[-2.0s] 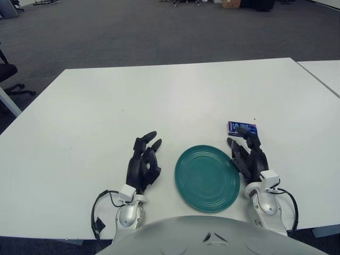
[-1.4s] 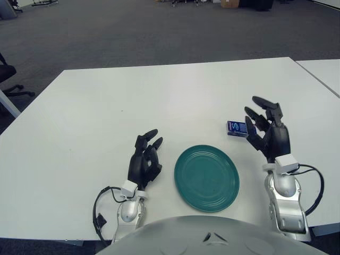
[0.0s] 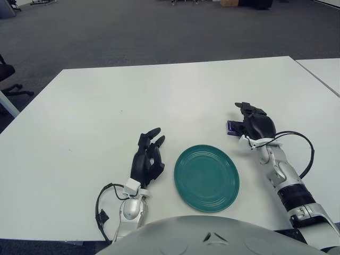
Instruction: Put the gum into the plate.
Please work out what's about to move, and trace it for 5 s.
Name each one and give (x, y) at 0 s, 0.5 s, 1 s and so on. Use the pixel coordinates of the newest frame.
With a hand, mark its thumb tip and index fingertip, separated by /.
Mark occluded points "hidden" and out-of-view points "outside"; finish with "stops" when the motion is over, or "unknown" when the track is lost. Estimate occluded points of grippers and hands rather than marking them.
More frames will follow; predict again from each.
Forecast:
blue gum pack: (242, 130) (242, 130) (242, 130) (241, 130) (240, 121) (238, 121) stops
right robot hand: (231, 124)/(235, 104) (232, 131)/(236, 110) (234, 138)/(236, 117) (236, 144)/(236, 124) (240, 135)/(242, 115) (237, 136)/(239, 115) (236, 135)/(237, 114) (234, 133)/(235, 112) (235, 130)/(234, 108) (241, 120)/(239, 95) (236, 113)/(241, 92)

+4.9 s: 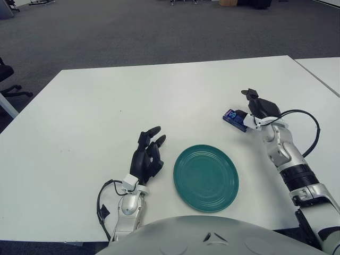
left robot hand: (155, 144)/(160, 127) (155, 144)/(160, 127) (155, 144)/(160, 127) (155, 144)/(160, 127) (155, 144)/(161, 128) (156, 145)/(162, 129) (157, 146)/(162, 129) (157, 147)/(162, 130) (157, 148)/(163, 132) stops
right robot hand: (236, 112)/(241, 91) (239, 118)/(238, 96) (238, 123)/(237, 100) (235, 125)/(237, 104) (235, 129)/(238, 108) (235, 129)/(238, 109) (235, 128)/(239, 108) (235, 127)/(239, 107) (237, 127)/(240, 110) (240, 128)/(240, 114) (241, 129)/(240, 116)

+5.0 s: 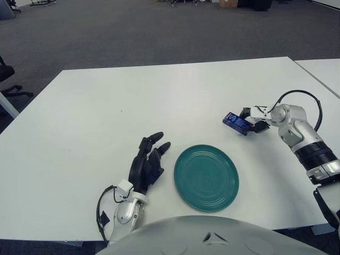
blue gum pack: (237, 124) (237, 124) (237, 124) (238, 123) (239, 123) (239, 123) (240, 123) (242, 123) (241, 123) (242, 120) (233, 117)
left robot hand: (156, 149)/(163, 134) (152, 149)/(159, 133) (150, 148)/(157, 132) (150, 148)/(158, 132) (150, 148)/(158, 132) (151, 148)/(159, 133) (150, 148)/(158, 133) (148, 148)/(156, 133) (145, 147)/(154, 132) (141, 147)/(150, 132) (140, 147)/(149, 132)
right robot hand: (241, 129)/(240, 116) (240, 129)/(240, 116) (238, 129)/(239, 116) (236, 130)/(239, 115) (236, 132)/(240, 115) (236, 133)/(241, 115) (237, 132)/(242, 115) (241, 131)/(245, 116) (240, 132)/(243, 116) (241, 128)/(244, 113) (234, 124)/(236, 109)

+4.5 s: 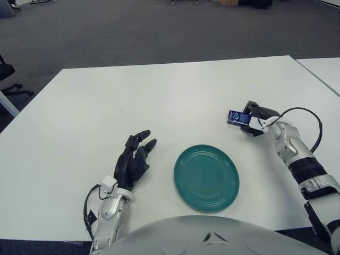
blue gum pack: (242, 120) (233, 117) (223, 114) (208, 120) (191, 132) stops
left robot hand: (141, 147)/(150, 132) (140, 147)/(149, 132) (139, 147)/(148, 131) (138, 147)/(147, 131) (138, 147)/(147, 132) (139, 147)/(147, 132) (139, 147)/(147, 132) (140, 147)/(148, 132) (142, 147)/(150, 132) (145, 147)/(153, 132) (149, 147)/(157, 132)
right robot hand: (241, 128)/(244, 113) (234, 124)/(236, 109) (227, 119)/(228, 106) (218, 117)/(218, 107) (206, 131)/(206, 124) (205, 144)/(205, 139) (208, 146)/(207, 142) (207, 139)/(208, 134) (205, 132)/(205, 122) (201, 132)/(199, 114) (199, 136)/(195, 114)

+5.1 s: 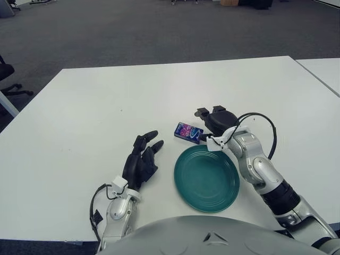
green plate: (207, 178) (207, 178) (207, 178) (207, 178) (207, 178) (205, 180) (203, 181) stops
left robot hand: (149, 147)/(157, 132) (151, 147)/(158, 131) (153, 146)/(159, 131) (153, 147)/(159, 130) (152, 148)/(156, 131) (150, 150)/(153, 132) (149, 152)/(150, 134) (147, 154)/(147, 136) (149, 154)/(147, 136) (151, 155)/(149, 136) (153, 155)/(150, 137)
right robot hand: (199, 137)/(195, 114) (196, 138)/(192, 115) (192, 140)/(190, 117) (190, 140)/(188, 117) (191, 139)/(189, 116) (194, 140)/(192, 118) (198, 142)/(197, 120) (202, 143)/(202, 123) stops

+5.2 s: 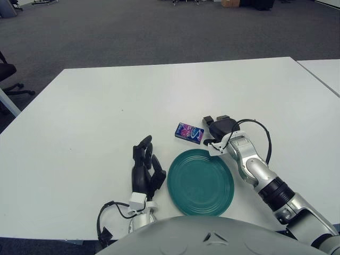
right robot hand: (204, 142)/(203, 122) (205, 147)/(204, 126) (206, 152)/(204, 130) (205, 153)/(203, 130) (203, 151)/(202, 128) (201, 147)/(202, 125) (200, 146)/(201, 125) (199, 145)/(201, 125) (196, 146)/(198, 126) (193, 147)/(195, 127) (189, 149)/(191, 128)

